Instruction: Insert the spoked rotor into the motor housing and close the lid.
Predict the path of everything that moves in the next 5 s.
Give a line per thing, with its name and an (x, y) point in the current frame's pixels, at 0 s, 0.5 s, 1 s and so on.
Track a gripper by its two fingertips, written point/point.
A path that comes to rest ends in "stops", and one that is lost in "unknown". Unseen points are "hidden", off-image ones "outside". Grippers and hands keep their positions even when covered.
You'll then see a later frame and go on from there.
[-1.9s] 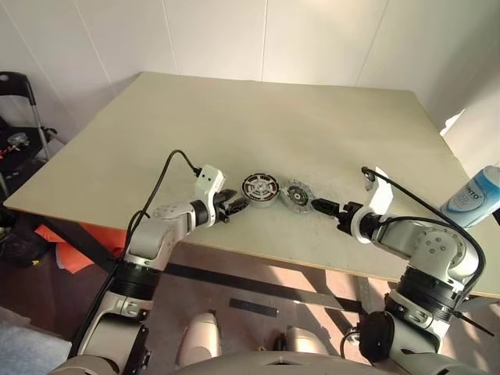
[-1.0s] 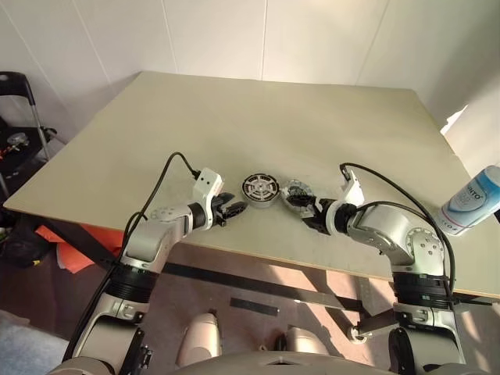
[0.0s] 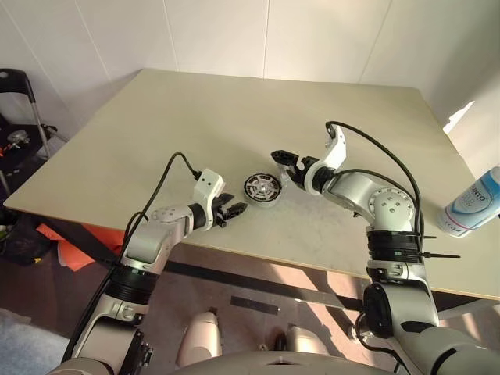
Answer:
grey metal motor lid: (286, 170) (271, 173) (271, 173) (271, 174) (272, 175) (272, 175) (266, 179) (262, 193) (262, 198) stops
round metal motor housing: (262, 191) (263, 191) (263, 191) (263, 191) (263, 191) (263, 191) (261, 194) (262, 200) stops
left gripper: (248, 205)/(234, 196) (242, 203)/(230, 195) (243, 203)/(230, 195) (242, 202)/(229, 194) (241, 202)/(228, 194) (231, 195)/(217, 188) (230, 195)/(216, 188) (230, 196)/(216, 190) (228, 197)/(215, 191) stops
right gripper: (271, 154)/(281, 167) (255, 162)/(270, 171) (253, 164)/(274, 162) (257, 166)/(277, 163) (261, 168)/(280, 164) (262, 170)/(281, 165) (253, 177)/(270, 166) (250, 195)/(263, 179) (249, 199)/(262, 182) stops

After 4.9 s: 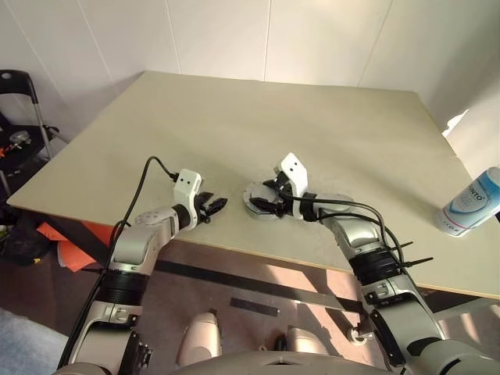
round metal motor housing: (262, 202) (262, 202) (266, 204) (265, 205) (263, 207) (262, 208) (262, 208) stops
blue and white spray can: (472, 202) (472, 202) (474, 204) (472, 204) (467, 204) (466, 204) (469, 206) (476, 209) (480, 209) (481, 209) (475, 207)
left gripper: (227, 199)/(214, 194) (227, 200)/(214, 195) (228, 200)/(215, 195) (241, 193)/(229, 192) (256, 184)/(247, 188) (255, 186)/(250, 193) (249, 192)/(245, 200) stops
right gripper: (249, 199)/(262, 183) (249, 201)/(262, 184) (252, 202)/(265, 184) (251, 203)/(264, 185) (249, 204)/(262, 187) (249, 205)/(261, 188) (250, 208)/(263, 188) (260, 203)/(276, 183) (277, 196)/(292, 189) (282, 206)/(290, 210) (272, 208)/(280, 215)

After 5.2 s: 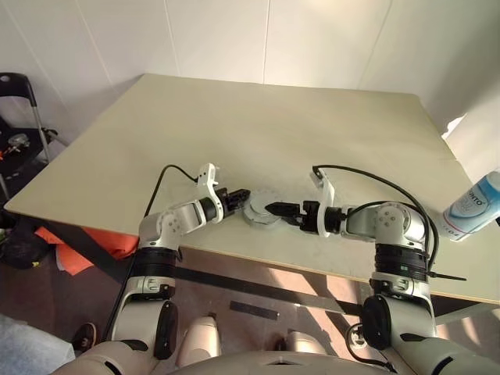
grey metal motor lid: (263, 207) (253, 205) (251, 202) (253, 192) (260, 180) (271, 154) (283, 128) (267, 136) (250, 145) (237, 153) (238, 156)
round metal motor housing: (263, 211) (253, 209) (251, 206) (254, 197) (261, 185) (272, 159) (283, 134) (267, 141) (250, 150) (237, 158) (238, 161)
blue and white spray can: (473, 205) (465, 199) (465, 199) (469, 202) (474, 205) (475, 204) stops
left gripper: (250, 191)/(246, 201) (247, 190)/(242, 200) (245, 187)/(240, 198) (227, 178)/(222, 191) (220, 178)/(216, 192) (217, 174)/(213, 190) (214, 170)/(209, 189) (218, 161)/(214, 181) (226, 155)/(222, 175) (233, 149)/(229, 170) (234, 151)/(230, 170)
right gripper: (265, 207)/(273, 216) (246, 200)/(256, 213) (249, 197)/(257, 210) (251, 182)/(260, 197) (259, 169)/(266, 186) (274, 145)/(278, 163) (289, 121)/(289, 140) (272, 128)/(274, 147) (254, 137)/(258, 155) (239, 143)/(245, 162) (237, 142)/(245, 165)

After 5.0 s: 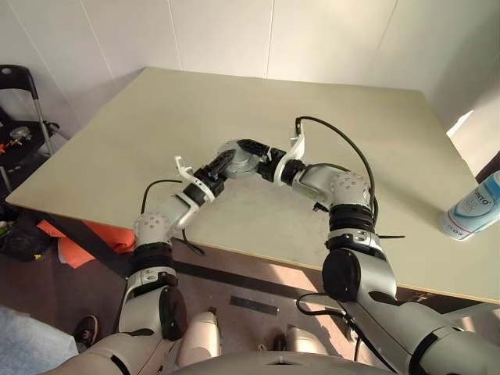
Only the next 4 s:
grey metal motor lid: (238, 156) (226, 166) (186, 168) (167, 170) (164, 170) stops
round metal motor housing: (238, 161) (227, 171) (187, 172) (168, 173) (165, 174) stops
left gripper: (234, 151)/(230, 170) (222, 160)/(219, 178) (182, 161)/(182, 179) (155, 159)/(157, 178) (130, 144)/(129, 162) (188, 147)/(166, 148) (218, 169)/(193, 160) (224, 170)/(199, 160) (224, 170)/(200, 159)
right gripper: (237, 142)/(245, 165) (256, 127)/(266, 147) (252, 131)/(264, 151) (250, 136)/(261, 155) (252, 141)/(266, 155) (277, 151)/(298, 145) (289, 178)/(309, 164) (286, 176)/(306, 160) (285, 174)/(305, 159)

